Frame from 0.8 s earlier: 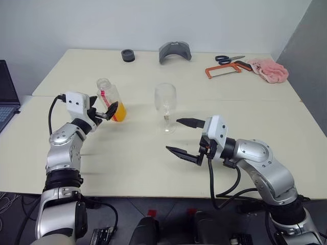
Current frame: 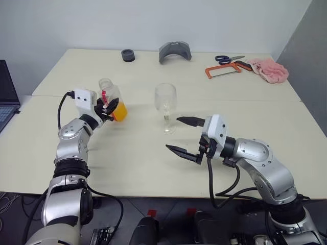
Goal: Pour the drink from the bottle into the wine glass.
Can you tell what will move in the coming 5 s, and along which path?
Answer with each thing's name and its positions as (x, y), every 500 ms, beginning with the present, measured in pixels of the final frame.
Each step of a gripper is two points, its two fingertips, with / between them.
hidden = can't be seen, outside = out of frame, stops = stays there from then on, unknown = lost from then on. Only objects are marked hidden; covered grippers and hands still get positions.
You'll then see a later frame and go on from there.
clear plastic bottle with orange drink: (113, 100) (132, 80) (143, 70) (139, 66) (139, 62) (137, 58) (136, 55) (136, 54) (141, 65) (121, 80) (108, 101)
left gripper: (101, 97)/(119, 98) (123, 76)/(139, 80) (140, 77)/(145, 61) (137, 75)/(144, 59) (137, 71)/(144, 56) (135, 68)/(144, 52) (134, 64)/(143, 48) (134, 63)/(143, 47) (137, 72)/(144, 55) (110, 79)/(127, 81) (97, 97)/(114, 98)
right gripper: (176, 119)/(166, 145) (184, 106)/(169, 129) (191, 100)/(174, 121) (192, 103)/(177, 123) (192, 103)/(177, 123) (192, 103)/(177, 123) (192, 103)/(177, 124) (191, 104)/(176, 124) (190, 105)/(175, 125) (176, 110)/(164, 134) (169, 114)/(158, 139)

